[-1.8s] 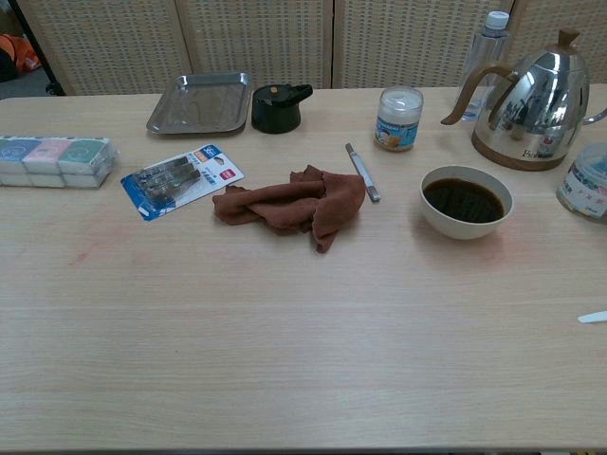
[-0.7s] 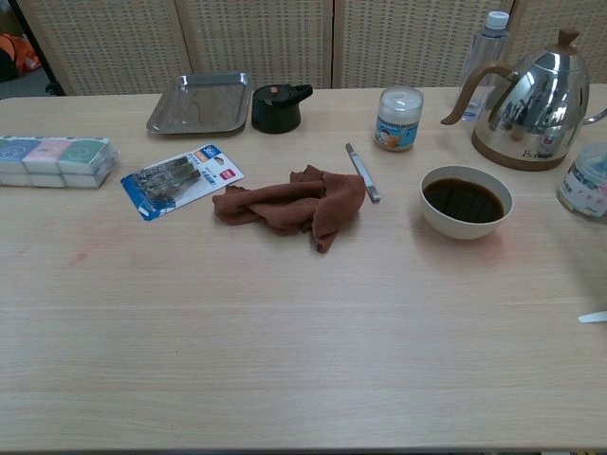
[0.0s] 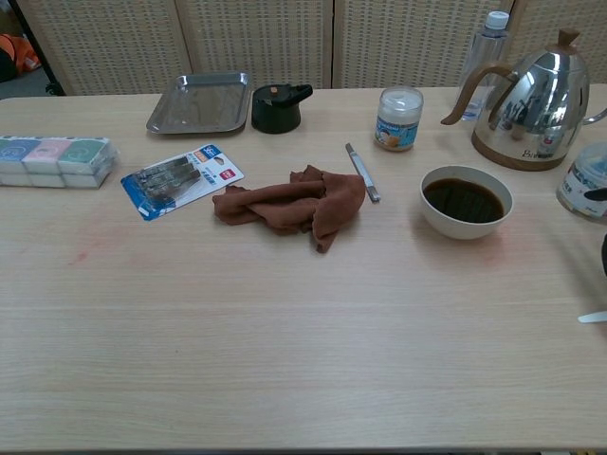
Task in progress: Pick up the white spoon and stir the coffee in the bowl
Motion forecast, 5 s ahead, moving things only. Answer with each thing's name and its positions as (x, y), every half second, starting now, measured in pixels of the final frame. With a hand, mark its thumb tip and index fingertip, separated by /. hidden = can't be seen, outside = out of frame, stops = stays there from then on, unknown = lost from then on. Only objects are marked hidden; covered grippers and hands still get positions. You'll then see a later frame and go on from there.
white plastic spoon: (595, 318) (595, 318) (595, 318) (595, 318) (595, 318) (595, 318) (594, 316) (595, 312) (594, 276) (584, 211) (539, 154)
five-fingered robot hand: (605, 303)/(605, 281) (605, 318)/(598, 288) (599, 320)/(590, 294) (597, 319)/(587, 298) (598, 322)/(588, 302) (598, 324)/(589, 306) (597, 323)/(590, 309) (599, 317)/(593, 306) (596, 281)/(590, 270) (570, 209)/(565, 198) (507, 140)/(502, 130)

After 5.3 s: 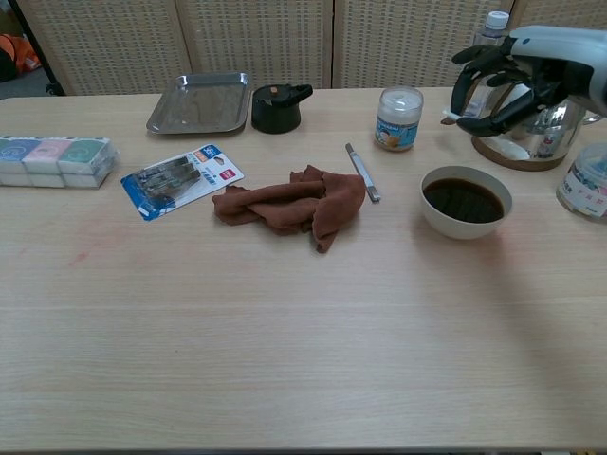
white plastic spoon: (491, 138) (447, 169) (428, 193) (437, 192) (450, 187) (445, 189) (455, 182) (456, 188) (450, 186) (463, 185) (453, 187)
five-fingered robot hand: (459, 121)/(455, 114) (415, 155)/(412, 147) (394, 180)/(391, 173) (404, 182)/(400, 175) (419, 174)/(415, 167) (414, 176)/(412, 168) (427, 164)/(424, 157) (430, 169)/(427, 163) (425, 167)/(422, 161) (443, 165)/(440, 159) (433, 165)/(431, 159)

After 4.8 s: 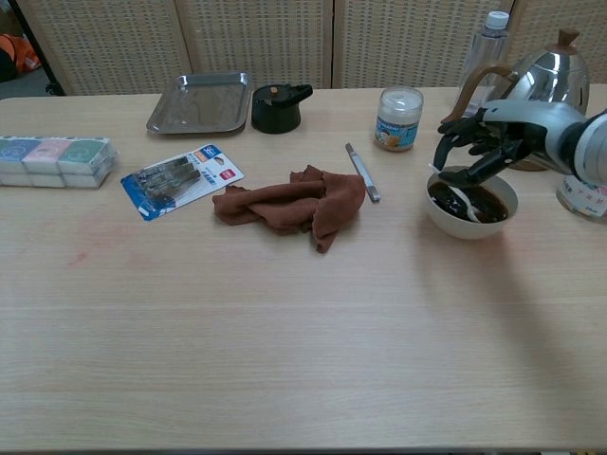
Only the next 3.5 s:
white plastic spoon: (460, 195) (452, 180) (479, 184) (480, 178) (482, 179) (471, 175) (477, 178) (466, 190)
five-fingered robot hand: (441, 175)/(437, 170) (435, 157)/(432, 151) (469, 163)/(466, 157) (466, 156)/(463, 149) (466, 155)/(464, 149) (455, 150)/(453, 144) (465, 154)/(463, 147) (477, 159)/(469, 115)

